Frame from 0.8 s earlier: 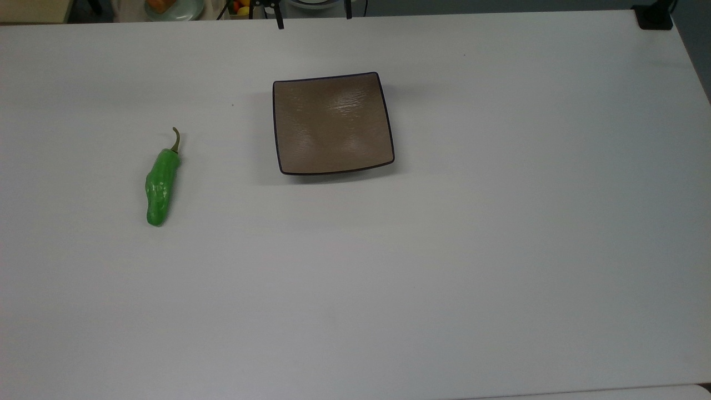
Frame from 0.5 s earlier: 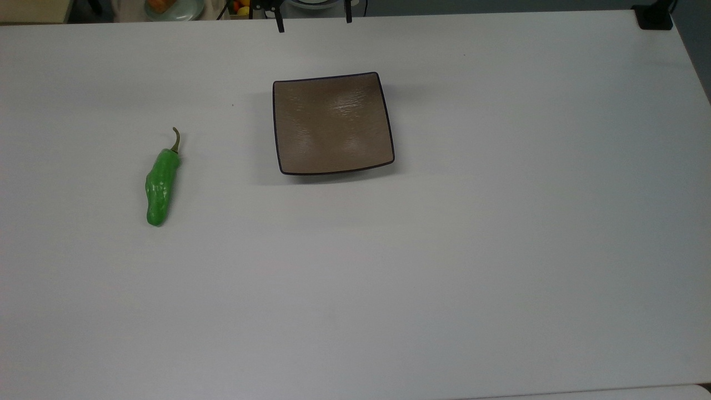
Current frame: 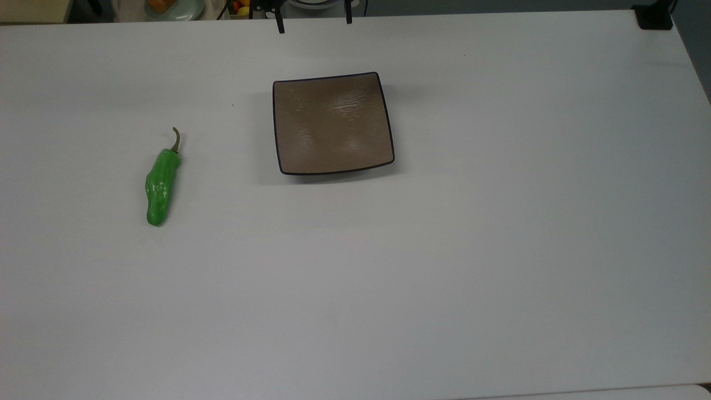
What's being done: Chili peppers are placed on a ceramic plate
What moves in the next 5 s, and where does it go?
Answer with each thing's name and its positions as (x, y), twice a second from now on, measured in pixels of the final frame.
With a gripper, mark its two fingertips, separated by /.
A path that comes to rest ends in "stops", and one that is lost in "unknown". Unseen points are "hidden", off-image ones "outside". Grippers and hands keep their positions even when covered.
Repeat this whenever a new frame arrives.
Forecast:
green chili pepper: (162, 183) (162, 183) (162, 183) (162, 183) (162, 183) (162, 183) (162, 183) (162, 183) (164, 180) (193, 150) (249, 113)
gripper: (285, 28)/(345, 19) (287, 37)/(345, 23) (267, 40)/(327, 27) (182, 54)/(245, 51) (128, 103)/(185, 105) (111, 146)/(164, 151) (130, 168)/(179, 171) (147, 180)/(175, 181) (153, 179)/(174, 180) (179, 145)/(202, 145) (234, 107)/(257, 103)

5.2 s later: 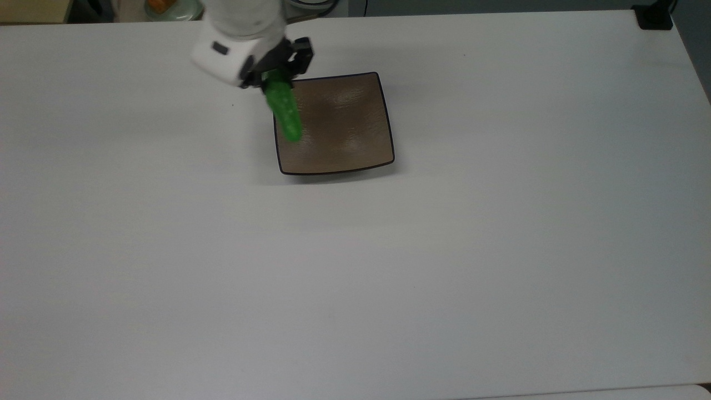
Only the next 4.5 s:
green chili pepper: (280, 99) (329, 96) (333, 113) (330, 126) stops
gripper: (266, 92)/(289, 86) (314, 85)/(335, 78) (318, 107)/(337, 102) (316, 122)/(336, 118) (315, 129)/(335, 125) (300, 126)/(346, 119) (296, 96)/(348, 90) (293, 40)/(353, 33) (304, 12)/(366, 6) (313, 20)/(375, 13)

